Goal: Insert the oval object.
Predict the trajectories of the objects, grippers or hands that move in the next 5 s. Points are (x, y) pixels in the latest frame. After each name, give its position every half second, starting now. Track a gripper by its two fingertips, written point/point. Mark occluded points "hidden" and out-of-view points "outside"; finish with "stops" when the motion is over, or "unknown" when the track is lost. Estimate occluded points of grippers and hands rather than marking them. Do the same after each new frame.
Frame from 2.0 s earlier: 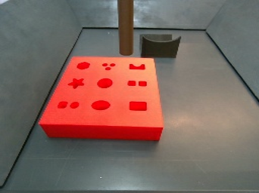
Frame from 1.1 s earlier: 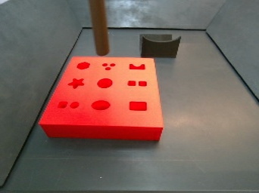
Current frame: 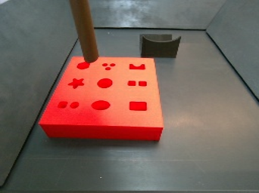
brown oval peg: (84, 28) (82, 28) (78, 29) (83, 34) (89, 40) (91, 43) (99, 51) (99, 58) (98, 61) (94, 66) (93, 68)
gripper: outside outside outside outside (86, 15)/(86, 5) (86, 27)/(91, 16) (95, 41)/(100, 29) (94, 49)/(102, 37) (91, 53)/(100, 41) (87, 59)/(96, 46) (88, 61)/(95, 48)

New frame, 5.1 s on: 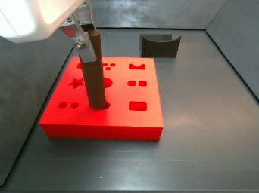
brown oval peg: (93, 68) (93, 68) (98, 60) (95, 62) (96, 63) (96, 68) (93, 67) (93, 64) (99, 64) (99, 66) (97, 68)
gripper: (88, 60)/(95, 48) (90, 60)/(94, 47) (93, 50)/(98, 38) (91, 53)/(96, 40) (91, 55)/(97, 42) (95, 61)/(101, 48) (87, 62)/(94, 49) (83, 57)/(91, 43) (93, 57)/(100, 44) (92, 59)/(98, 46) (90, 60)/(96, 47)

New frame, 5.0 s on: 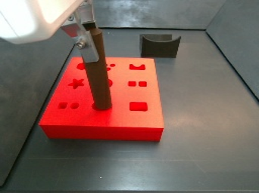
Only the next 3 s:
brown oval peg: (97, 68) (94, 74) (99, 83) (98, 86) (97, 89) (92, 89) (87, 89)
red block with shaped holes: (105, 98) (105, 97) (105, 97) (104, 96) (104, 95) (101, 95) (98, 96)
gripper: (90, 60)/(96, 47) (85, 66)/(91, 53) (95, 75)/(100, 62) (99, 81)/(103, 69) (94, 84)/(99, 72) (83, 84)/(88, 71) (82, 84)/(88, 72)

